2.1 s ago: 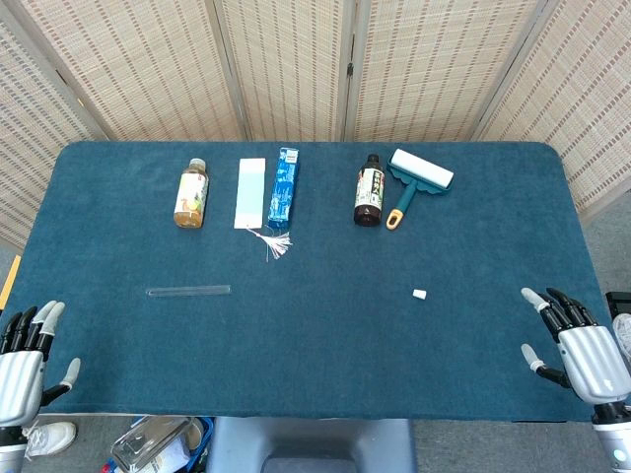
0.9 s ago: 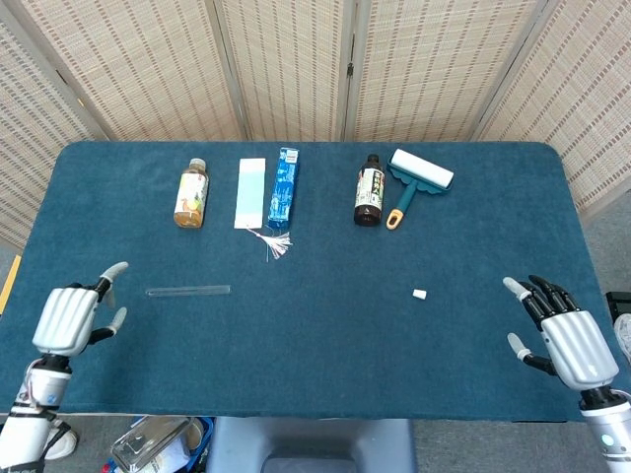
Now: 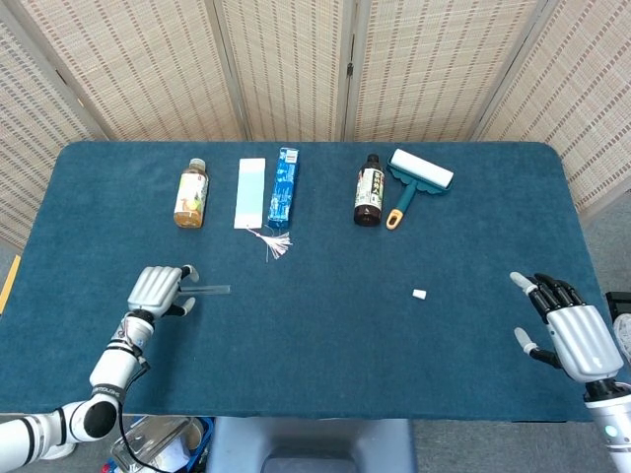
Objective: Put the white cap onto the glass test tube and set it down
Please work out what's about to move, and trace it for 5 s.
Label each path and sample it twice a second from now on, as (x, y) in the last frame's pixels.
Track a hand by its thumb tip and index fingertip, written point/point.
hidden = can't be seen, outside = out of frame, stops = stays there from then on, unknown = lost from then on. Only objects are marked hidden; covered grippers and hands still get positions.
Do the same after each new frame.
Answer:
glass test tube: (188, 291) (188, 291) (188, 291) (188, 291) (188, 292) (187, 291) (183, 289) (180, 293) (183, 299) (178, 305) (180, 305)
left robot hand: (193, 300)/(196, 279) (199, 298)/(200, 282) (197, 298)/(198, 283) (195, 298)/(196, 284) (196, 299)/(196, 286) (195, 297)/(193, 285) (191, 295)/(189, 283) (190, 299)/(188, 287) (193, 305)/(192, 293) (192, 309)/(189, 297) (193, 311)/(191, 299)
right robot hand: (518, 330)/(512, 274) (522, 330)/(518, 275) (524, 332)/(520, 276) (526, 333)/(523, 277) (527, 333)/(525, 277) (528, 332)/(525, 276) (527, 329)/(519, 278) (511, 318)/(488, 290) (474, 310)/(455, 297) (451, 304)/(434, 296) (444, 301)/(429, 295)

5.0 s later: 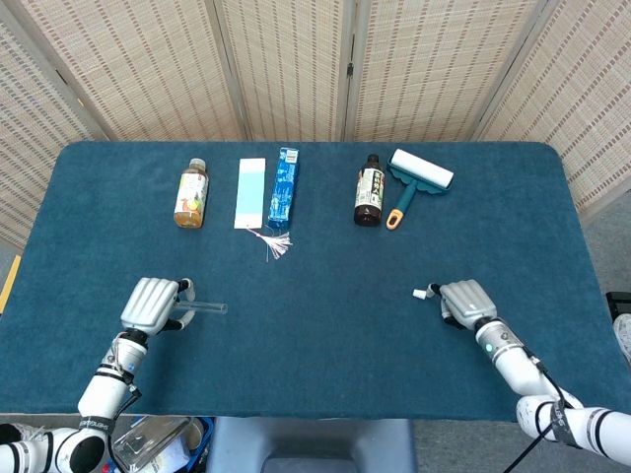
right robot hand: (444, 301)/(429, 295) (432, 297)/(418, 293) (431, 292)/(412, 285) (444, 284)/(427, 271) (444, 300)/(428, 266) (440, 307)/(427, 268) (432, 301)/(424, 275) (420, 299)/(416, 282) (415, 298)/(411, 283) stops

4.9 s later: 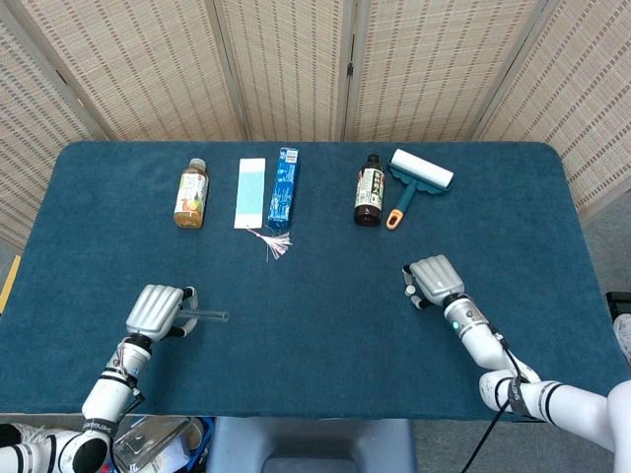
glass test tube: (182, 313) (181, 313) (184, 305) (200, 291) (234, 289) (256, 294) (265, 294) stops
small white cap: (410, 290) (410, 290) (405, 285) (385, 272) (347, 270) (320, 282) (311, 285) (309, 287) stops
left robot hand: (195, 319)/(194, 307) (195, 318)/(193, 306) (199, 311)/(197, 298) (217, 295)/(215, 282) (248, 294)/(247, 281) (269, 298)/(267, 285) (277, 300)/(276, 287) stops
right robot hand: (412, 296)/(408, 284) (411, 295)/(408, 284) (406, 290)/(403, 279) (388, 277)/(385, 264) (352, 276)/(348, 263) (325, 288)/(321, 274) (316, 292)/(311, 277) (314, 293)/(309, 279) (313, 295)/(307, 280) (312, 296)/(306, 282) (312, 300)/(305, 281)

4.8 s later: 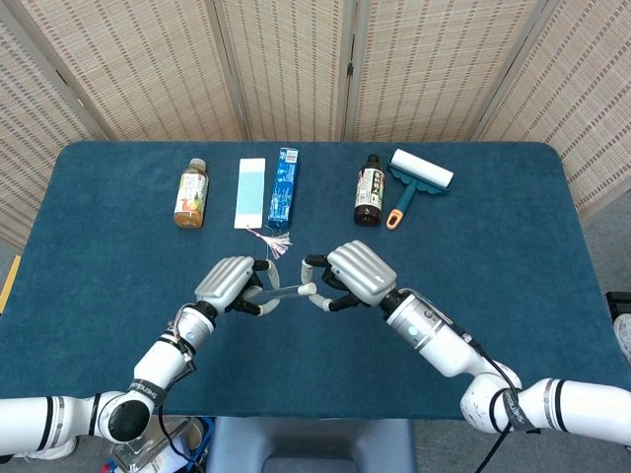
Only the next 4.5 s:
small white cap: (307, 290) (314, 293) (304, 294) (307, 302) (311, 307) stops
left robot hand: (278, 301)/(277, 288) (277, 301)/(276, 288) (265, 299)/(264, 286) (269, 302)/(270, 288) (274, 305)/(276, 292) (274, 308)/(277, 293) (262, 306)/(267, 282) (215, 293)/(220, 261) (131, 300)/(128, 268) (91, 323)/(85, 290)
right robot hand: (312, 297)/(306, 283) (313, 306)/(303, 279) (337, 296)/(327, 264) (360, 288)/(351, 255) (372, 285)/(365, 251) (377, 283)/(370, 249) (394, 280)/(388, 246) (436, 277)/(431, 253) (501, 295)/(495, 281) (537, 321)/(533, 306)

